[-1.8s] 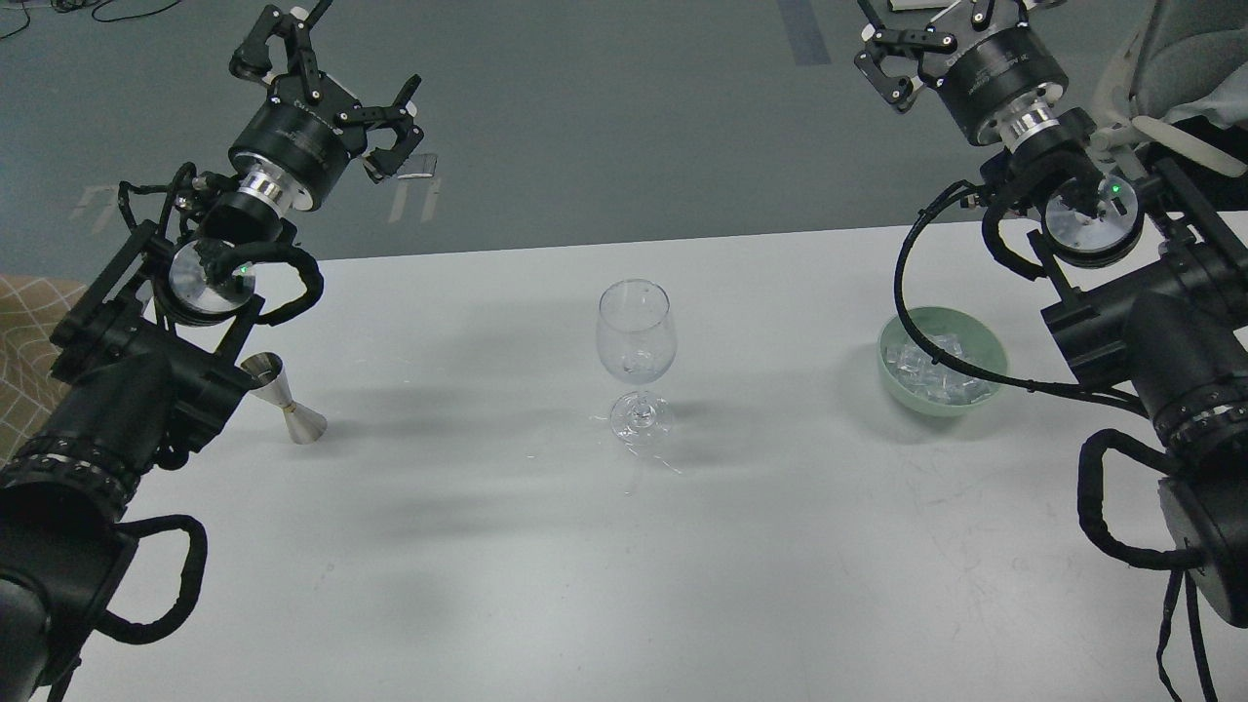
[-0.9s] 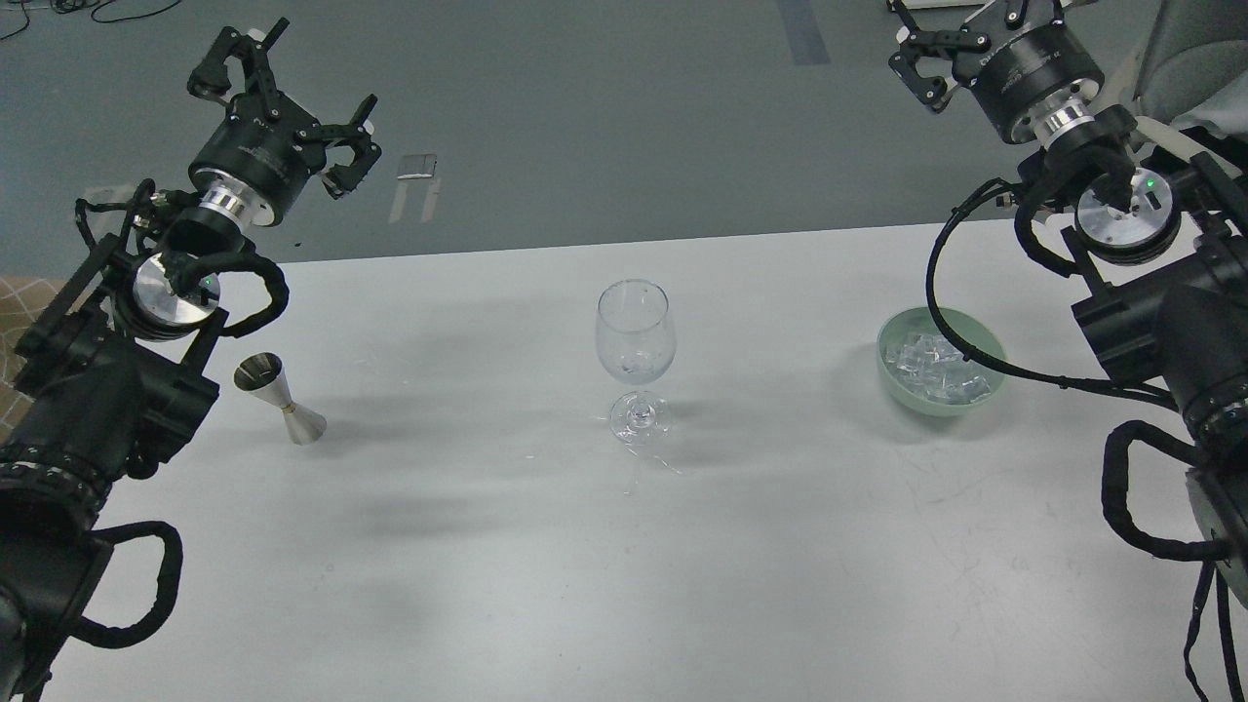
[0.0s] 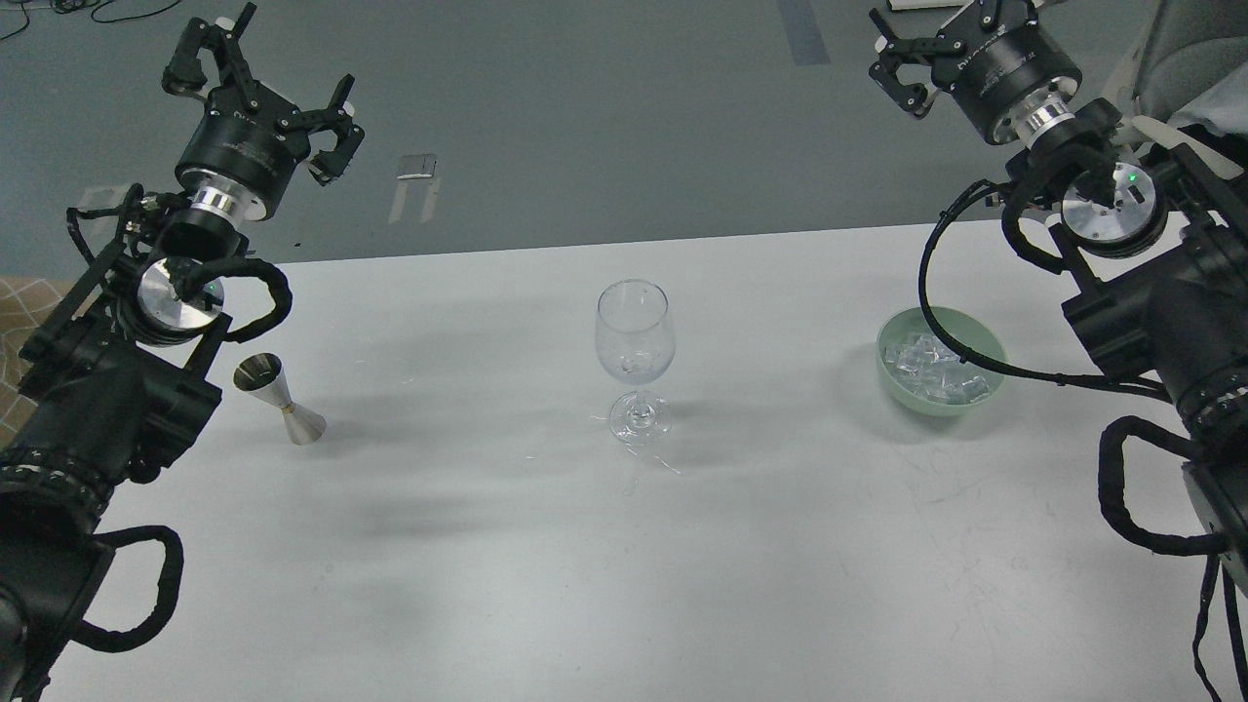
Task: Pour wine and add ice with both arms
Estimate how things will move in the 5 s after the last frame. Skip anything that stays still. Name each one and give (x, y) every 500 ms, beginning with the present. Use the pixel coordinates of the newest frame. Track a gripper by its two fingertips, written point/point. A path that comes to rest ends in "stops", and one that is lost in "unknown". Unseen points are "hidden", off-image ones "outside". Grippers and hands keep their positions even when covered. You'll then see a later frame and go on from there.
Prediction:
robot's left gripper: (248, 11)/(340, 75) outside/(270, 44) (114, 108)/(215, 164) (136, 296)/(231, 321) (176, 388)/(267, 394) (186, 430)/(257, 433) (214, 405)/(282, 408) (242, 396)/(309, 398) (242, 379)/(304, 381) (259, 355)/(297, 357) (263, 355)/(292, 356)
robot's right gripper: outside/(877, 15) outside/(873, 33) outside/(908, 48) outside/(914, 49) outside/(919, 59) outside/(944, 64) outside/(945, 72) (1040, 9)/(954, 81) stops

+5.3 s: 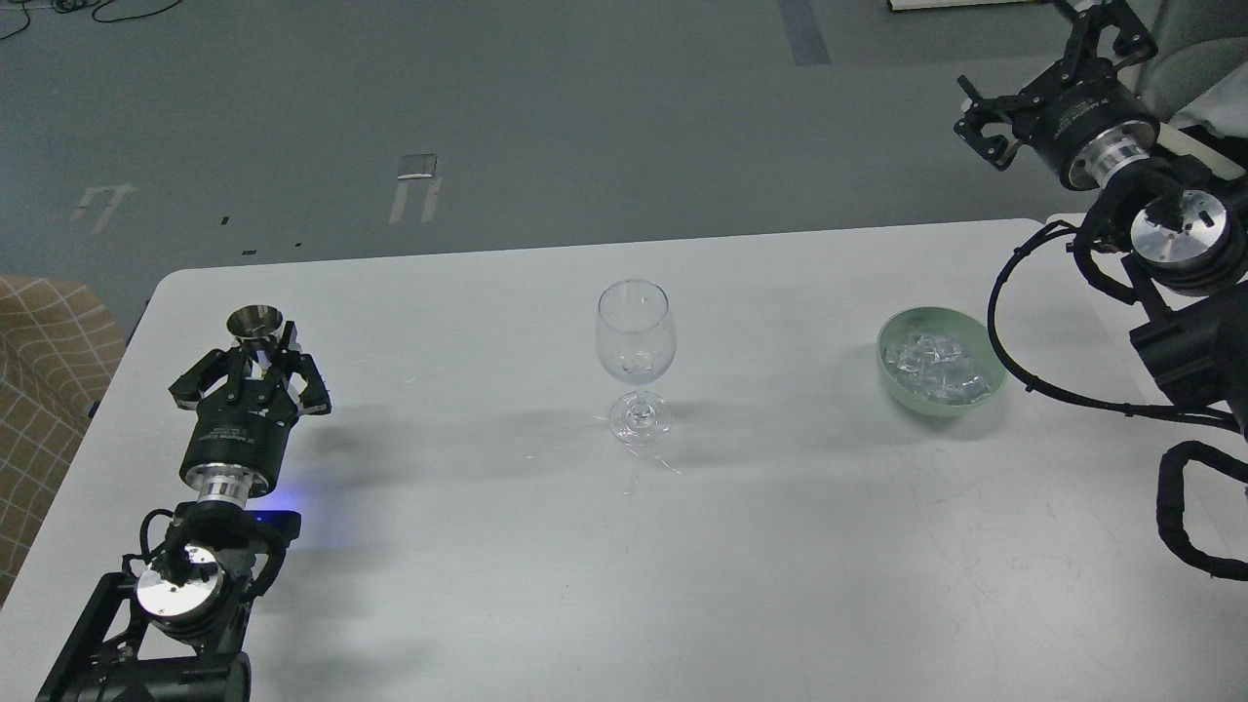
steel jigger: (271, 351) (300, 289) (360, 248) (483, 220) (530, 218) (541, 217) (555, 213) (589, 233) (571, 229) (556, 225) (559, 235)
robot's left gripper: (260, 321)/(285, 323) (270, 259)/(295, 261) (382, 218)/(406, 224) (496, 195)/(519, 204) (536, 195)/(559, 208) (547, 196)/(569, 211) (558, 181)/(579, 198) (596, 202)/(614, 221) (580, 203)/(598, 222) (559, 195)/(576, 216) (566, 202)/(581, 224)
robot's right gripper: (1052, 6)/(967, 80) (1079, 12)/(991, 86) (1082, 4)/(993, 79) (1099, 13)/(1009, 87) (1099, 13)/(1009, 86) (1095, 3)/(1004, 78) outside/(1011, 65) stops

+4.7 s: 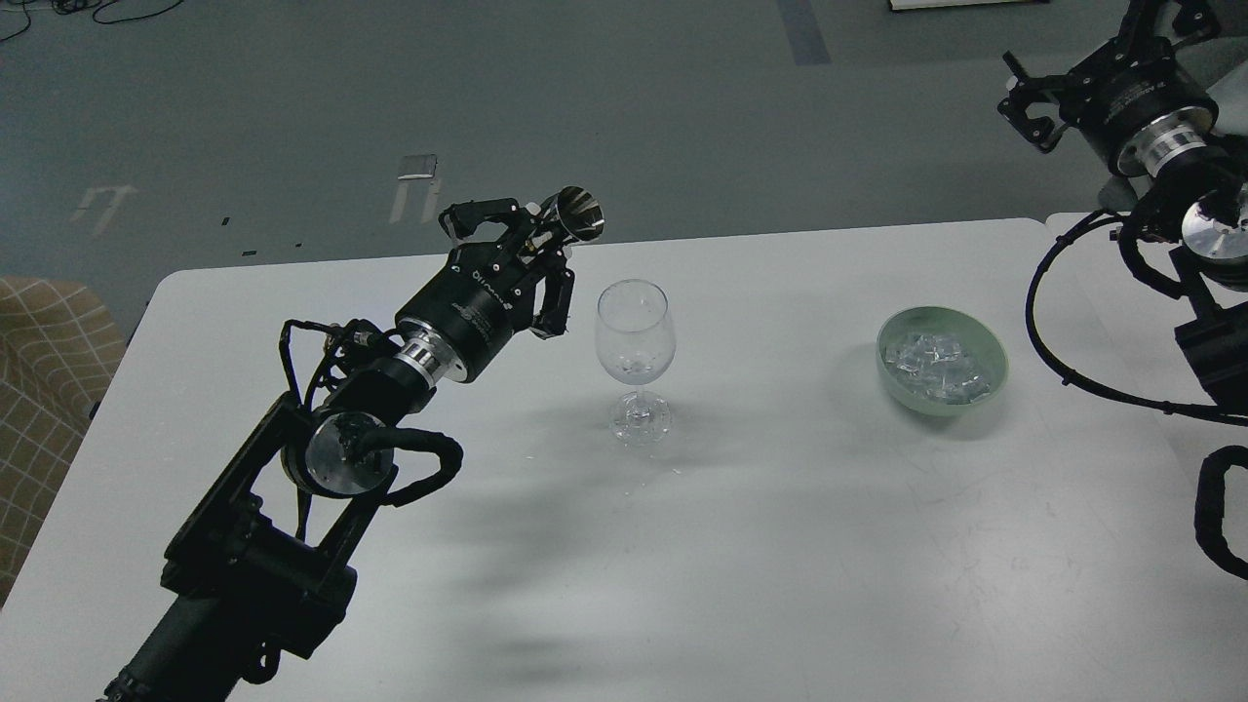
steel jigger: (552, 228) (566, 241) (574, 252) (581, 262) (587, 271) (593, 262) (600, 259) (595, 260) (600, 253) (604, 248) (607, 227)
robot's left gripper: (558, 197)/(574, 218) (568, 206)/(582, 228) (579, 221)/(591, 243) (578, 229)/(588, 250) (587, 233)/(595, 254) (593, 219)/(599, 241) (606, 216)/(610, 237) (585, 204)/(587, 224) (601, 197)/(600, 217) (603, 193)/(601, 208) (611, 201)/(610, 203)
robot's right gripper: outside/(1012, 56) outside/(1013, 58) outside/(1012, 64) outside/(1010, 69) outside/(1012, 67) outside/(1007, 70) (1103, 2)/(1010, 77) (1101, 7)/(1008, 82) (1109, 6)/(1015, 81) (1121, 5)/(1026, 79) (1132, 6)/(1036, 80)

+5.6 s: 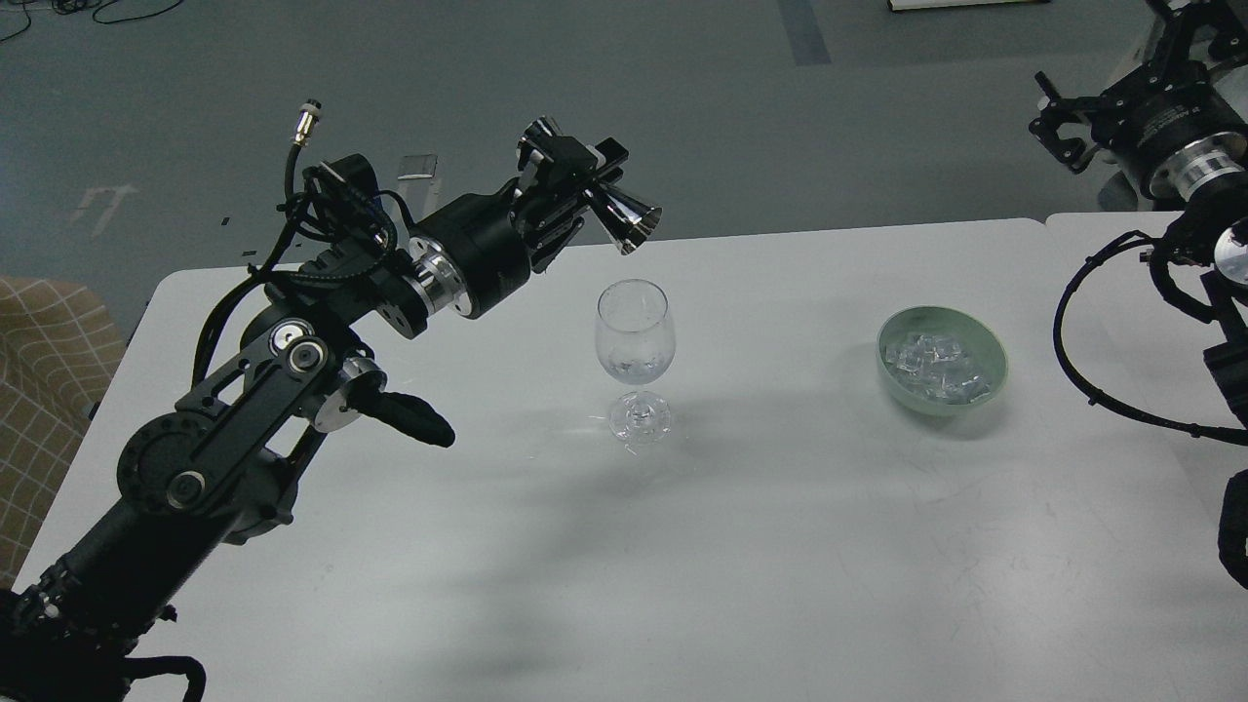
steel jigger: (610, 203) (505, 222) (354, 255) (326, 313) (344, 342) (347, 345) (356, 351) stops
robot's left gripper: (619, 153)/(619, 154) (506, 122)/(507, 123) (313, 211)/(315, 212) (349, 310)/(349, 310) (339, 348)/(350, 350) (339, 333)/(362, 337) (332, 326)/(368, 333) (321, 316)/(378, 328) (279, 294)/(364, 311) (186, 182)/(288, 213) (118, 55)/(232, 105)
robot's right gripper: (1144, 2)/(1045, 76) (1165, 4)/(1065, 78) (1159, 46)/(1064, 117) (1137, 58)/(1049, 131) (1132, 57)/(1044, 132) (1132, 62)/(1045, 136) (1131, 66)/(1045, 140) (1131, 66)/(1045, 141) (1134, 65)/(1047, 139) (1171, 24)/(1073, 102) (1216, 1)/(1113, 85)

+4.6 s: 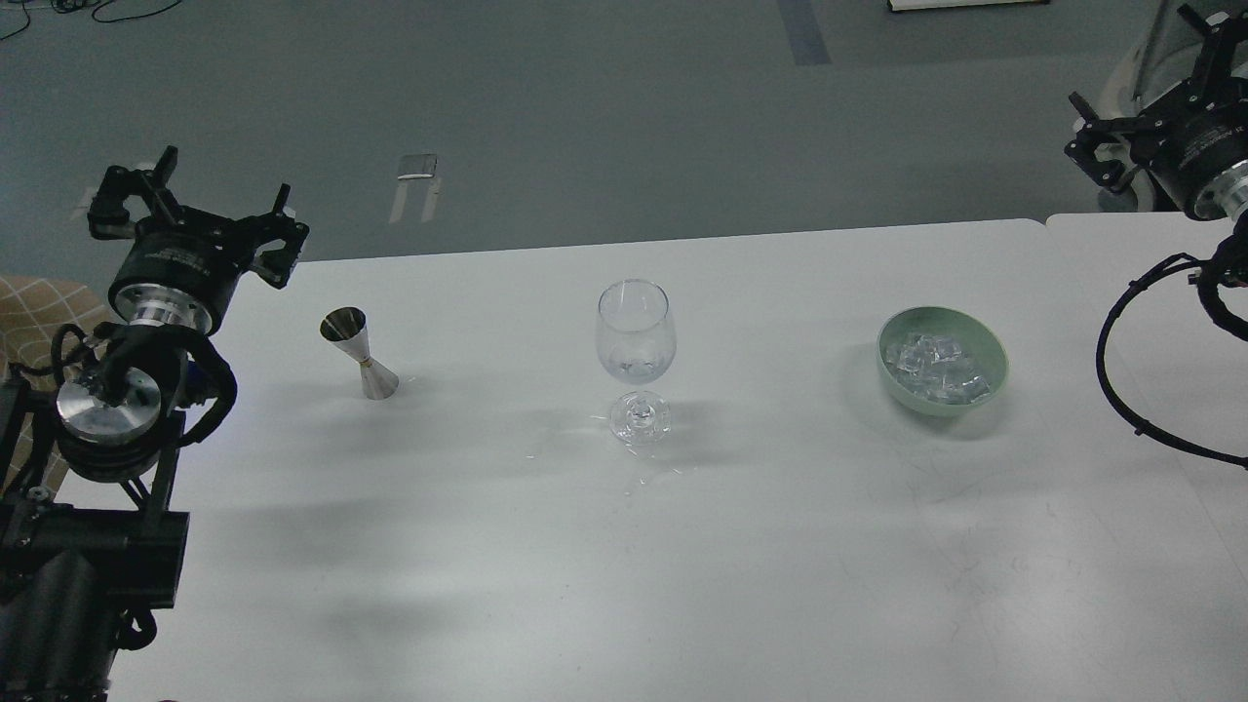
robot's left gripper: (168, 142)/(274, 177) (118, 58)/(231, 106) (121, 18)/(235, 86) (115, 13)/(211, 96) (125, 85)/(213, 159) (136, 93)/(227, 164) (140, 96)/(231, 166) (156, 104)/(246, 171) (149, 113)/(239, 180) (143, 113)/(234, 179) (127, 109)/(224, 173)
robot's right gripper: (1181, 17)/(1081, 96) outside/(1140, 76) outside/(1084, 78) (1003, 4)/(1021, 84) (925, 133)/(1004, 131) (945, 247)/(1011, 231) (915, 307)/(988, 293) (911, 345)/(967, 328) (918, 350)/(972, 333) (922, 351)/(977, 333) (936, 352)/(969, 341)

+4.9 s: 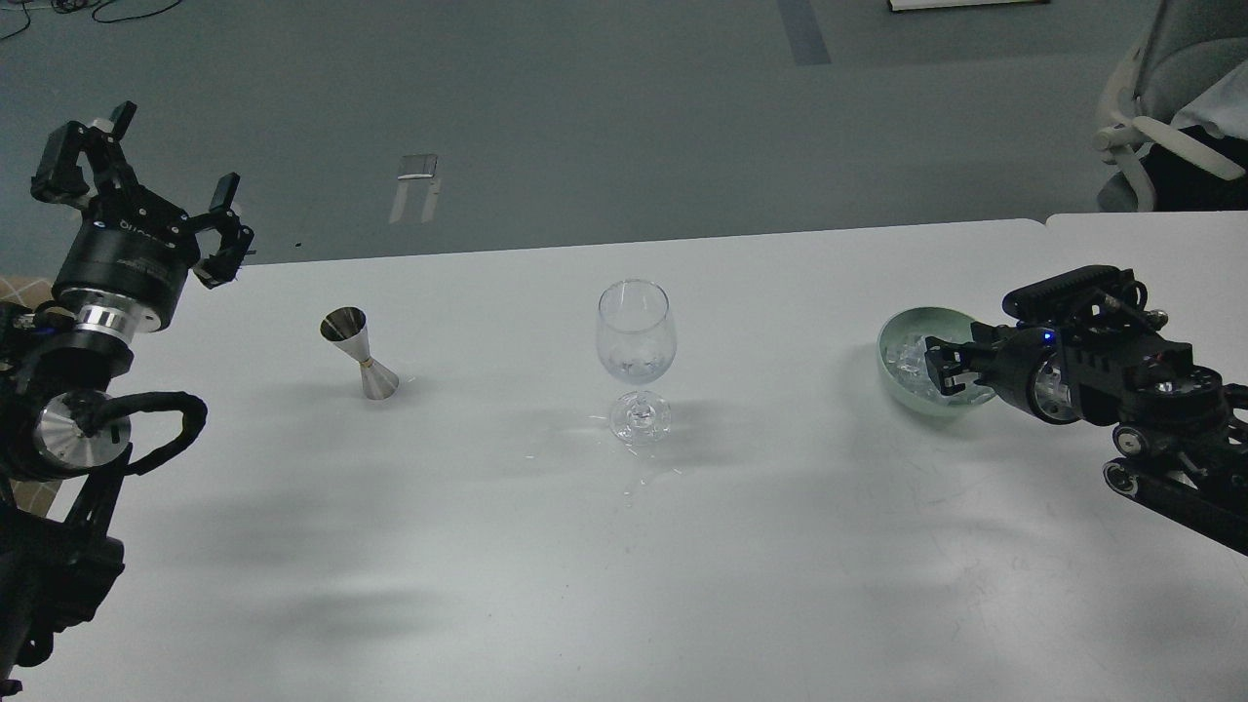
clear ice cube: (934, 359) (942, 346) (936, 332) (890, 275) (791, 171) (657, 221) (612, 275) (629, 277) (634, 295) (634, 332) (634, 361)
robot's right gripper: (932, 352)/(970, 340) (946, 344)/(958, 341) (947, 339)/(958, 336) (888, 266)/(901, 262) (790, 153)/(802, 147) (622, 213)/(634, 206) (607, 271)/(620, 262) (626, 270)/(641, 260) (622, 279)/(649, 262) (604, 269)/(676, 225) (656, 121)/(739, 110)

